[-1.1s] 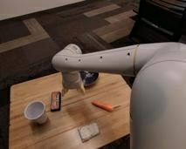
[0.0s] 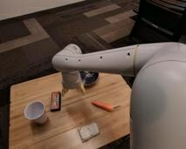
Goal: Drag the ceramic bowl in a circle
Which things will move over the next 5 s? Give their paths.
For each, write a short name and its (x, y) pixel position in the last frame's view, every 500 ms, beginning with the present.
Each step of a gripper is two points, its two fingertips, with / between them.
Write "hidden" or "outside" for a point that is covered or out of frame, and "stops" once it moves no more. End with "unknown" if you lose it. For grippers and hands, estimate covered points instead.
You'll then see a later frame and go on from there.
robot gripper: (63, 96)/(85, 94) (63, 96)/(85, 94) (63, 96)/(85, 94) (63, 96)/(85, 94) (63, 96)/(85, 94) (62, 95)/(84, 93) (60, 91)/(80, 87) (58, 87)/(77, 81) (55, 80)/(73, 75) (55, 72)/(72, 69) (67, 65)/(82, 66)

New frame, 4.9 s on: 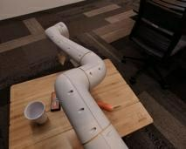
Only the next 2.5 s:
robot gripper: (62, 66)/(78, 67) (85, 61)/(101, 62) (97, 61)/(113, 58) (87, 77)/(104, 72) (75, 89)/(92, 82) (51, 83)/(67, 70)

